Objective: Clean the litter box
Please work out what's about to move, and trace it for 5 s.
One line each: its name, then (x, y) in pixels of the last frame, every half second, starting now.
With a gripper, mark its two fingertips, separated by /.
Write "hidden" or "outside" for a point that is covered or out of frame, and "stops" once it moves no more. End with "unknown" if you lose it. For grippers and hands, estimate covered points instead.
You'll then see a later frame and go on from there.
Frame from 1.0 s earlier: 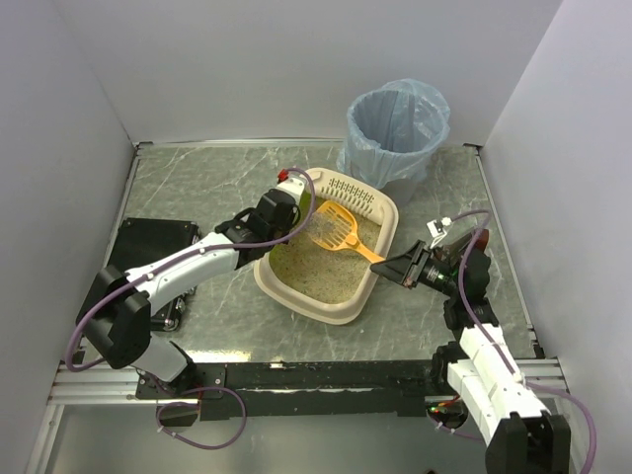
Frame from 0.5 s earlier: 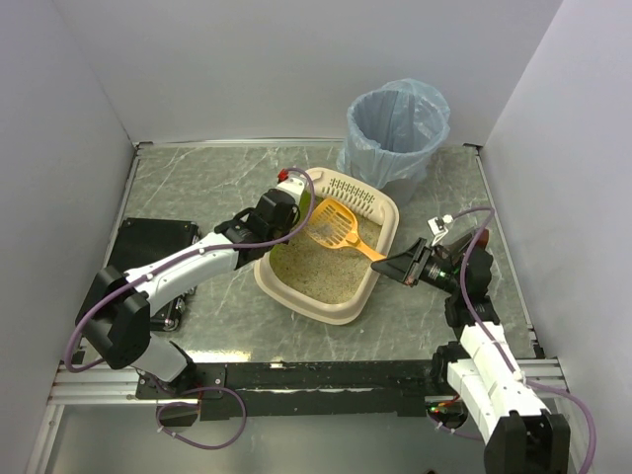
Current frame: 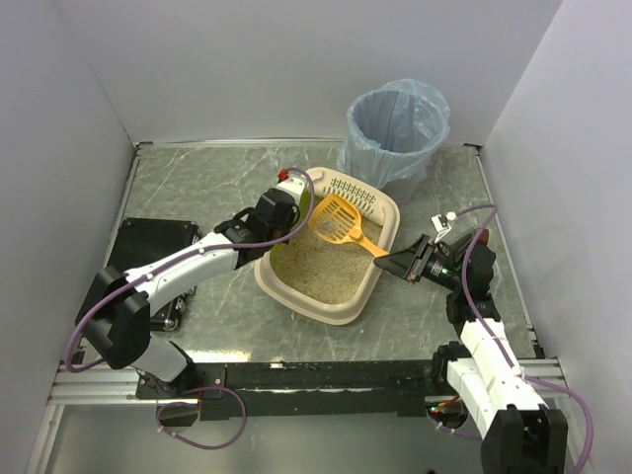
orange slotted litter scoop: (347, 227) (353, 207) (360, 186) (368, 165) (399, 118) (434, 123) (437, 124) (444, 106) (451, 117) (436, 143) (422, 155)
beige and green litter box: (327, 246) (328, 244) (329, 243) (330, 241) (333, 237) (334, 243) (332, 256) (324, 274) stops
robot's left gripper: (281, 222)/(284, 223) (281, 222)/(284, 223) (281, 222)/(284, 223) (284, 218)/(287, 220) (286, 216)/(290, 217) (291, 211)/(294, 213) (300, 212)/(302, 215) (314, 224)/(314, 227) (327, 194)/(334, 225) (254, 212)/(291, 211) (247, 279)/(269, 272)
robot's right gripper: (375, 258)/(376, 259) (376, 256)/(377, 257) (380, 242)/(381, 243) (394, 200)/(395, 201) (422, 153)/(424, 156) (439, 148)/(443, 151) (441, 155)/(447, 155) (444, 147)/(451, 147) (451, 169)/(457, 170) (436, 191)/(442, 192) (426, 199)/(432, 200)

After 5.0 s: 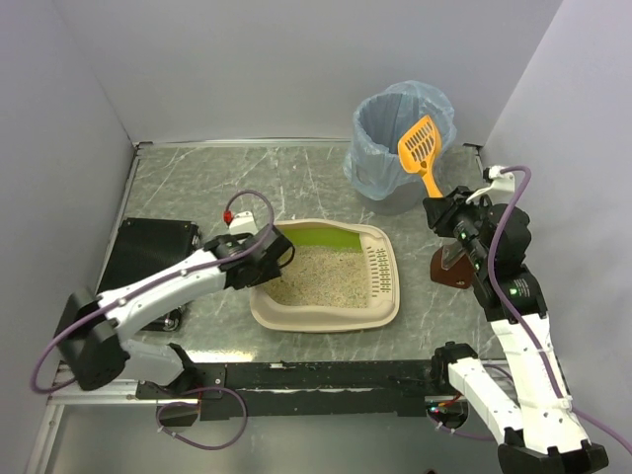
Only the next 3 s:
orange slotted litter scoop: (422, 155) (419, 161) (417, 172) (381, 193) (330, 243) (329, 262) (331, 271)
beige and green litter box: (324, 276) (324, 262) (321, 281) (322, 276) stops
robot's left gripper: (247, 279)/(269, 272) (259, 246)/(263, 247) (296, 208)/(302, 221) (268, 167)/(299, 184) (239, 239)/(272, 237) (228, 234)/(262, 227) (208, 224)/(241, 207)
robot's right gripper: (426, 199)/(432, 200) (423, 202)/(428, 203) (428, 214)/(433, 215) (401, 228)/(406, 227) (356, 263)/(360, 262) (347, 265)/(371, 264) (398, 220)/(432, 229)

